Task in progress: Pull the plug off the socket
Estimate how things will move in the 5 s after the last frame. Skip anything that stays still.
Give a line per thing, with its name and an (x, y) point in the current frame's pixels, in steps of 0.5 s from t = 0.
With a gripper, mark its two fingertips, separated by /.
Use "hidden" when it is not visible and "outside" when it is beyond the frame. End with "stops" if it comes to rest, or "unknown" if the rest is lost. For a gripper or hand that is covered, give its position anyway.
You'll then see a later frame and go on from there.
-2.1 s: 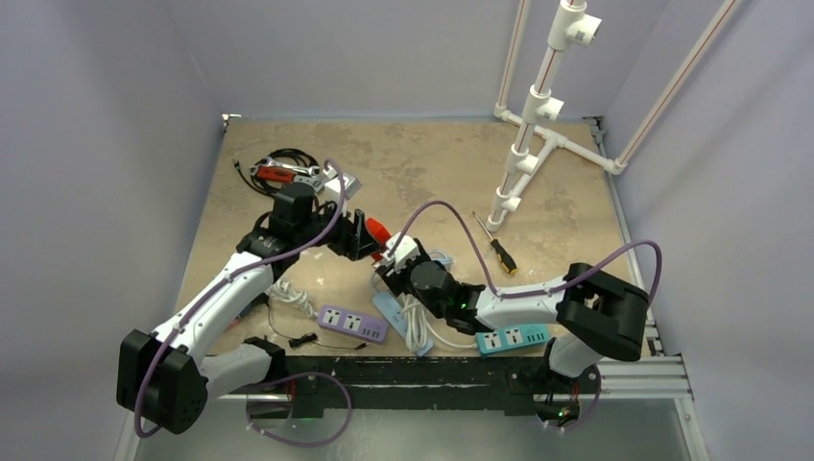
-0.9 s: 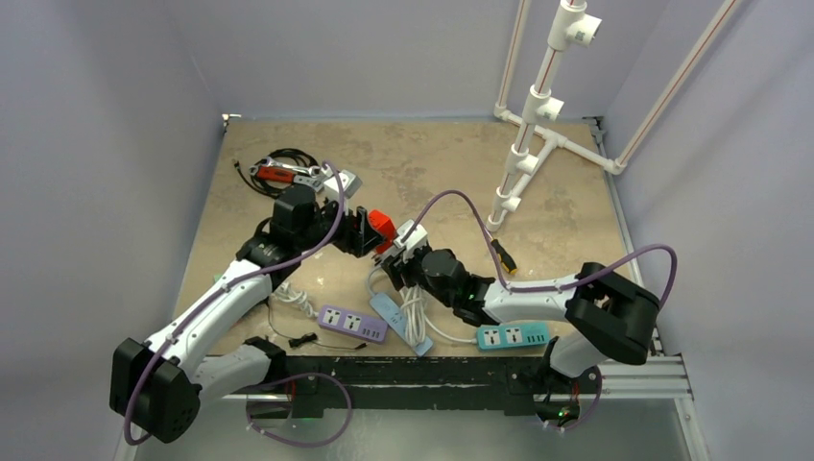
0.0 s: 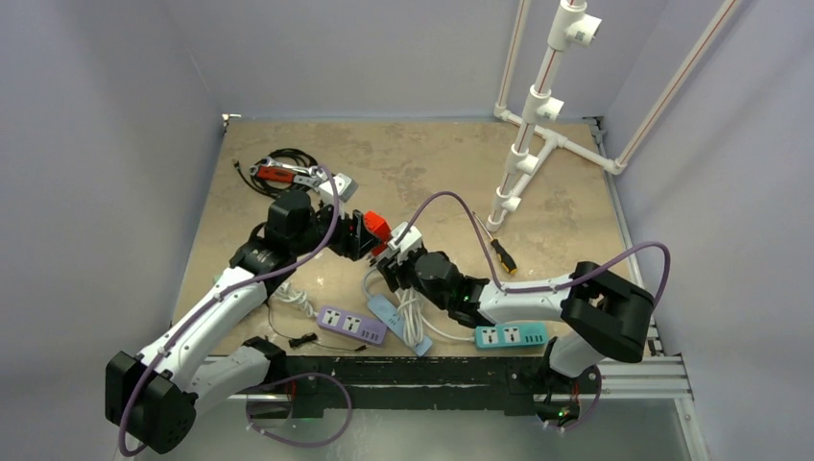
red cube plug adapter: (375, 229) (371, 230) (366, 232) (367, 233) (373, 237) (376, 247) (377, 256) (373, 255) (369, 253) (364, 249) (361, 248)
white cube socket: (387, 251) (383, 252) (379, 253) (380, 256) (387, 258) (392, 266) (395, 271) (390, 271) (385, 270) (381, 265) (379, 264)
bundled white cable: (410, 317) (407, 318) (405, 318) (405, 321) (409, 324) (417, 328) (423, 331) (421, 331) (418, 330) (414, 326) (411, 325)
robot's left gripper: (363, 228)/(380, 240) (359, 231)/(376, 241) (352, 228)/(368, 237) (351, 224)/(369, 233) (353, 229)/(373, 243) (364, 232)/(384, 253) (377, 248)/(388, 261) (368, 236)/(382, 249) (362, 243)/(375, 253) (362, 231)/(378, 243) (353, 238)/(367, 246)
robot's right gripper: (380, 262)/(398, 246) (380, 268)/(398, 251) (374, 264)/(392, 249) (374, 261)/(392, 246) (382, 266)/(402, 250) (394, 271)/(412, 252) (390, 279)/(406, 259) (383, 270)/(399, 250) (381, 276)/(398, 257) (382, 266)/(398, 246) (376, 274)/(393, 255)

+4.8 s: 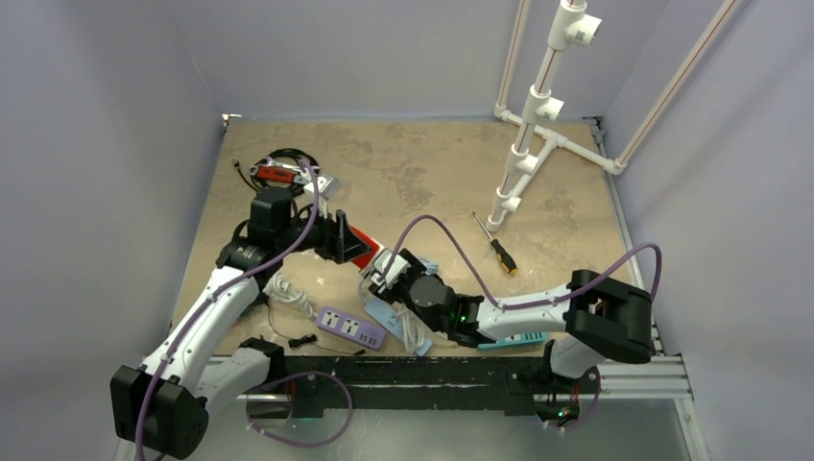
red cube plug adapter: (361, 247) (360, 245) (358, 240) (379, 258) (401, 267) (388, 274) (372, 281) (370, 281) (372, 280) (390, 253) (389, 250)
white cube socket: (379, 262) (377, 259) (373, 251) (397, 268) (417, 264) (408, 271) (397, 279) (396, 280) (397, 280) (408, 263) (406, 265)
teal power strip: (513, 337) (507, 333) (497, 327) (509, 333) (520, 333) (520, 333) (519, 334) (519, 334) (519, 334) (508, 334) (505, 332)
bundled white cable: (411, 323) (406, 315) (399, 298) (414, 321) (428, 326) (425, 327) (421, 327) (421, 327) (421, 327) (412, 314) (411, 311)
light blue cable with plug: (417, 269) (414, 262) (410, 248) (425, 267) (442, 268) (438, 267) (431, 266) (430, 266) (432, 266) (430, 253) (436, 261)
robot's left gripper: (353, 236)/(367, 244) (356, 237)/(370, 247) (349, 227)/(366, 238) (384, 248)/(394, 270) (411, 263)/(418, 287) (393, 256)/(419, 284) (341, 266)/(375, 259) (338, 276)/(368, 259) (366, 278)/(380, 269) (381, 238)/(399, 244) (387, 238)/(398, 252)
robot's right gripper: (375, 273)/(392, 253) (379, 273)/(397, 253) (408, 235)/(443, 217) (417, 230)/(433, 228) (436, 223)/(459, 222) (454, 219)/(483, 218) (456, 219)/(485, 217) (459, 220)/(489, 219) (457, 222)/(487, 221) (433, 261)/(453, 235) (407, 285)/(432, 250)

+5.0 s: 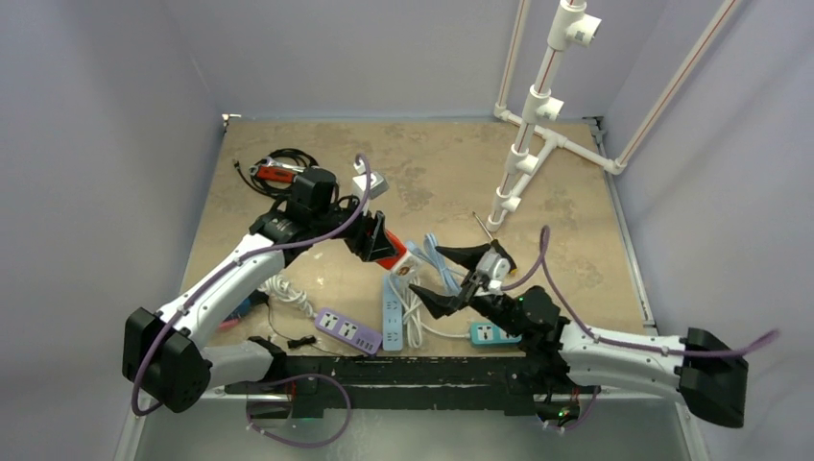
teal power strip: (505, 332) (505, 332) hidden hidden hidden hidden hidden hidden (496, 327) (496, 327) (491, 322)
robot's right gripper: (410, 284)/(434, 248) (390, 287)/(420, 257) (391, 279)/(423, 250) (405, 285)/(435, 254) (391, 294)/(417, 260) (388, 281)/(413, 256) (382, 274)/(413, 252) (378, 274)/(409, 254) (382, 271)/(402, 257) (389, 280)/(407, 262) (388, 267)/(406, 249)

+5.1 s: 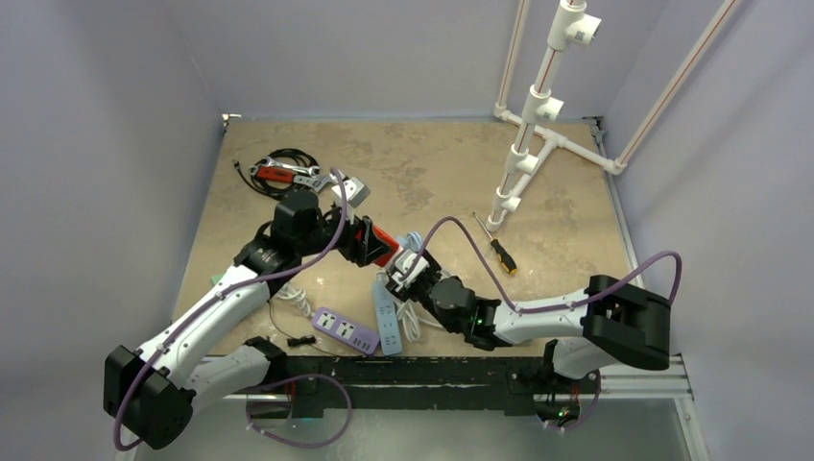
red cube plug adapter: (382, 246) (371, 241) (362, 235) (361, 228) (379, 242) (379, 243) (379, 244) (376, 242) (373, 241) (367, 241) (351, 205)
white cube socket: (399, 261) (391, 255) (381, 247) (377, 238) (397, 256) (397, 257) (396, 258) (393, 257) (391, 256) stops
light blue power strip: (387, 317) (387, 317) (384, 313) (376, 302) (385, 311) (385, 312) (385, 314) (385, 316) (385, 317) (384, 318) (390, 322)
bundled white cable: (410, 309) (406, 307) (399, 298) (389, 281) (407, 301) (408, 302) (407, 304) (406, 306) (404, 307) (403, 309) (419, 326)
light blue cable with plug: (425, 261) (420, 255) (414, 248) (410, 243) (428, 257) (430, 260) (429, 265) (427, 266) (425, 268) (423, 269) (427, 278)
robot's left gripper: (375, 231)/(389, 245) (364, 237)/(376, 245) (343, 213)/(359, 220) (354, 216)/(370, 224) (374, 229)/(388, 239) (372, 232)/(387, 242) (373, 234)/(387, 245) (370, 232)/(385, 241) (368, 226)/(382, 234) (360, 227)/(375, 234) (339, 190)/(356, 197)
robot's right gripper: (389, 269)/(406, 251) (381, 280)/(400, 262) (402, 259)/(405, 257) (398, 267)/(430, 239) (375, 272)/(404, 239) (365, 267)/(391, 235) (371, 258)/(390, 231) (370, 259)/(388, 234) (367, 255)/(386, 231) (364, 257)/(383, 233) (379, 272)/(397, 248)

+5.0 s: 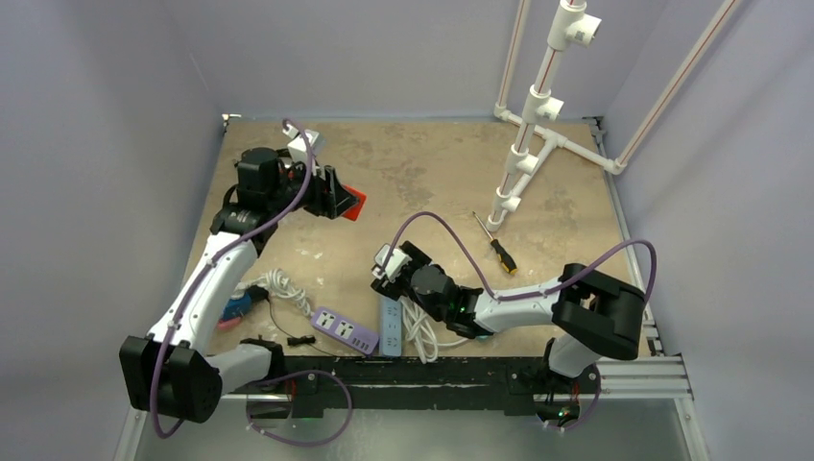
red cube plug adapter: (350, 202) (298, 206) (263, 220) (258, 228) (249, 230) (234, 234) stops
white cube socket: (387, 259) (397, 258) (400, 258) (398, 259) (398, 259) (400, 258) (401, 257) (403, 256) (414, 250) (421, 261) (417, 258)
bundled white cable: (420, 327) (419, 328) (419, 323) (420, 317) (420, 317) (420, 316) (420, 316) (420, 314) stops
light blue cable with plug: (427, 279) (436, 278) (439, 278) (440, 278) (440, 278) (443, 278) (445, 278) (446, 277) (453, 277) stops
robot's left gripper: (340, 190)/(357, 197) (277, 200)/(299, 198) (250, 223)/(271, 216) (245, 227)/(276, 215) (225, 212)/(261, 199) (308, 206)/(345, 209) (389, 278)/(420, 283) (390, 260)/(422, 261) (405, 240)/(438, 244) (408, 258)/(442, 266) (410, 264)/(426, 269)
robot's right gripper: (379, 272)/(397, 248) (384, 269)/(404, 246) (389, 267)/(410, 245) (399, 249)/(399, 249) (388, 256)/(419, 233) (434, 214)/(473, 207) (441, 216)/(479, 212) (446, 215)/(482, 212) (447, 215)/(484, 213) (460, 211)/(496, 213) (460, 212)/(497, 214)

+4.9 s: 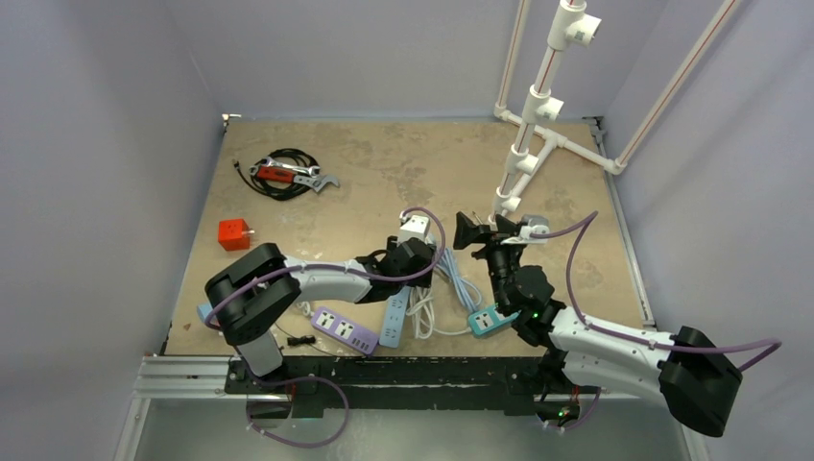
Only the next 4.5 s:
white cube socket: (418, 259) (406, 256) (408, 218) (398, 213) (394, 211) (391, 211) (392, 213) (395, 213) (400, 205) (404, 207)
light blue power strip: (396, 312) (393, 321) (388, 301) (384, 292) (383, 289) (382, 288) (374, 292) (369, 294) stops
teal power strip: (500, 315) (510, 317) (493, 310) (452, 309) (443, 308) stops
bundled white cable: (421, 307) (424, 311) (411, 292) (386, 284) (378, 283) (376, 283) (374, 284) (375, 283) (379, 277) (380, 276)
light blue cable with plug: (457, 279) (453, 260) (456, 255) (437, 265) (430, 267) (427, 266) (421, 267) (426, 265) stops
robot's left gripper: (407, 264)/(428, 270) (411, 266)/(416, 267) (403, 233)/(407, 236) (394, 238)/(398, 243) (394, 240)/(397, 244) (391, 241)/(394, 245) (390, 243)/(393, 248) (392, 241)/(395, 245) (392, 233)/(395, 237) (391, 233)/(395, 237)
robot's right gripper: (460, 212)/(496, 214) (459, 213)/(495, 213) (429, 200)/(462, 186) (411, 218)/(436, 193) (406, 232)/(427, 208) (402, 232)/(420, 215) (402, 231)/(417, 220) (411, 225)/(417, 222) (419, 220)/(425, 217) (420, 223)/(427, 221)

